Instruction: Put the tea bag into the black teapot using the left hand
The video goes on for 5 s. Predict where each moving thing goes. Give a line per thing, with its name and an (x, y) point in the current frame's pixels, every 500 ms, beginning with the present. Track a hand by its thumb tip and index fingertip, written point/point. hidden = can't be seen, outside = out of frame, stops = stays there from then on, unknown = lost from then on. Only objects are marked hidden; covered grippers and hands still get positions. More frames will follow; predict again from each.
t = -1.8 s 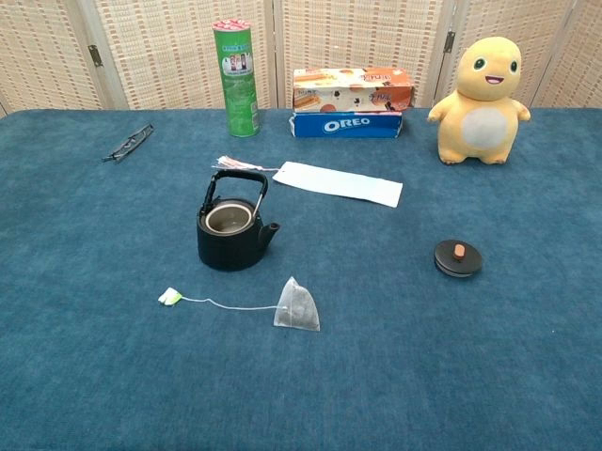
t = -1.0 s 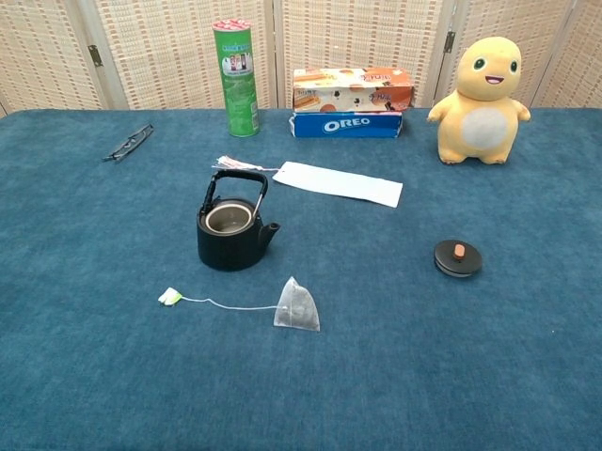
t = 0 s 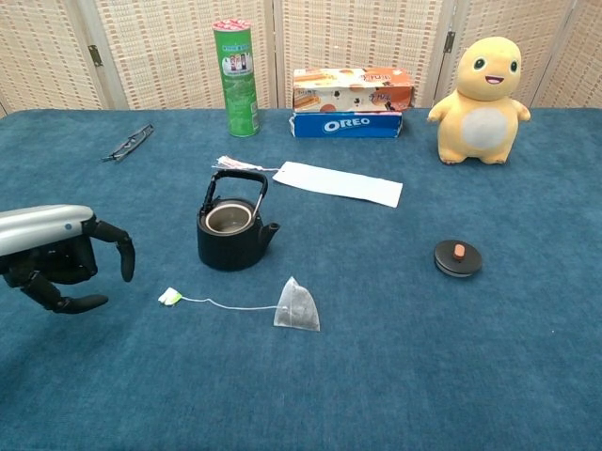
white tea bag with string and tag: (296, 308) (296, 308) (296, 308) (296, 308) (296, 308) (291, 306) (218, 251) (223, 216) (270, 205) (255, 195) (239, 186)
left robot hand: (105, 299)/(127, 279) (137, 298)/(160, 280) (156, 300)/(174, 288) (163, 302)/(172, 298) (163, 297)/(170, 297) (162, 247)/(170, 248) (191, 154)/(199, 155) (221, 94)/(229, 94) (233, 67)/(242, 66) (226, 52)/(234, 51) (201, 68)/(209, 69)

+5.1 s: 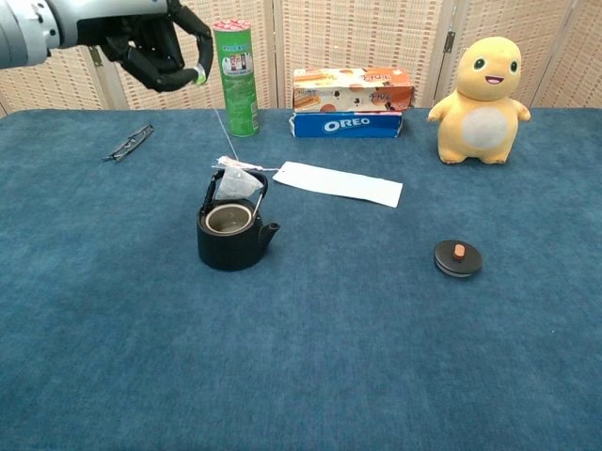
white tea bag with string and tag: (236, 184) (233, 192) (228, 215) (231, 219) (233, 221) (233, 221) (233, 221) (233, 221) (232, 225) (230, 229) (229, 231)
left robot hand: (196, 73)/(203, 74) (174, 85)/(182, 87) (154, 125)/(163, 128) (156, 202)/(173, 203) (162, 279)/(200, 246) (142, 277)/(198, 194) (160, 268)/(226, 214) (184, 266)/(244, 209) (184, 270)/(239, 215) (191, 272)/(244, 216) (152, 207)/(202, 134)

